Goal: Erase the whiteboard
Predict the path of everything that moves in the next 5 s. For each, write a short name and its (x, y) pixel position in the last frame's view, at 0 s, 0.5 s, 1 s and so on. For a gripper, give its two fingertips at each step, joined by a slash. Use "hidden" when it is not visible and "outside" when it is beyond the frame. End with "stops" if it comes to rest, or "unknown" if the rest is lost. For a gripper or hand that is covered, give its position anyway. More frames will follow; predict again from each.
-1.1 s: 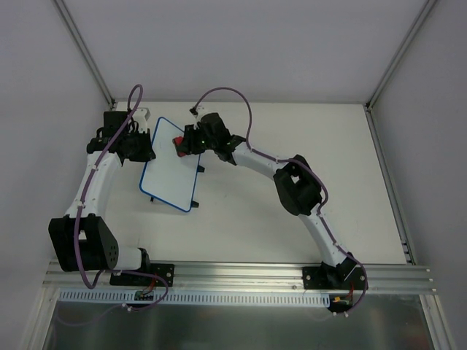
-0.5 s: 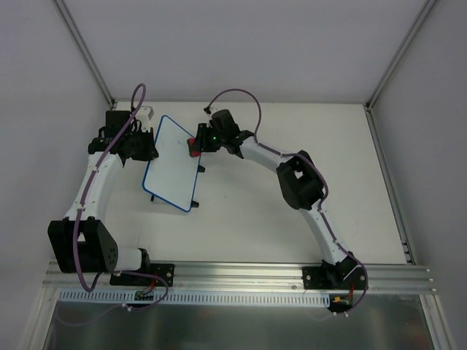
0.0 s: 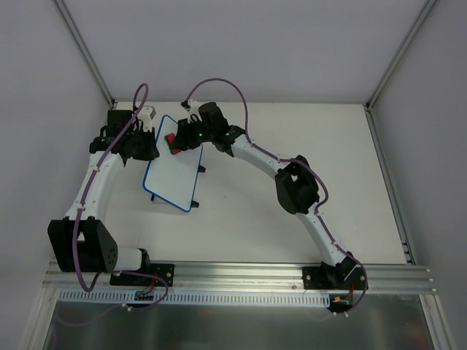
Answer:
red eraser: (173, 144) (166, 146) (188, 146) (195, 149) (188, 147) (181, 158) (203, 164) (261, 167) (286, 180) (284, 192) (283, 191)
robot's left gripper: (158, 157)/(160, 157) (157, 157)/(160, 157) (162, 155)/(164, 156) (162, 156)/(164, 156) (161, 157)/(163, 157) (160, 157)/(162, 158) (158, 157)/(160, 158) (155, 153)/(157, 154) (153, 151)/(159, 153) (150, 159)/(168, 165) (138, 155)/(165, 161)
robot's right gripper: (171, 147)/(175, 145) (165, 150)/(169, 147) (193, 150)/(198, 149) (195, 152)/(200, 152) (186, 150)/(191, 148) (181, 153)/(185, 150) (204, 168)/(208, 165) (267, 173)/(273, 172) (284, 185)/(291, 185) (282, 191)/(288, 191) (273, 190)/(295, 190)

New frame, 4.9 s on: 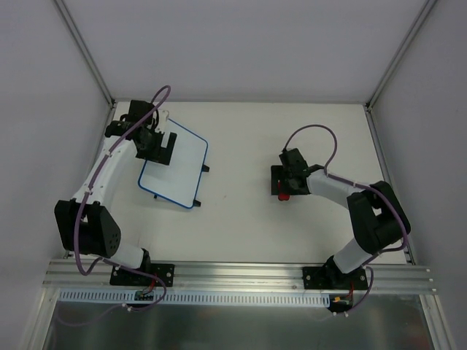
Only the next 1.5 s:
robot's left gripper: (141, 155)/(167, 162) (117, 150)/(150, 149) (82, 179)/(119, 176) (74, 185)/(112, 182)
robot's right gripper: (274, 191)/(293, 191) (289, 161)/(315, 160) (365, 142)/(405, 144) (378, 142)/(422, 142)

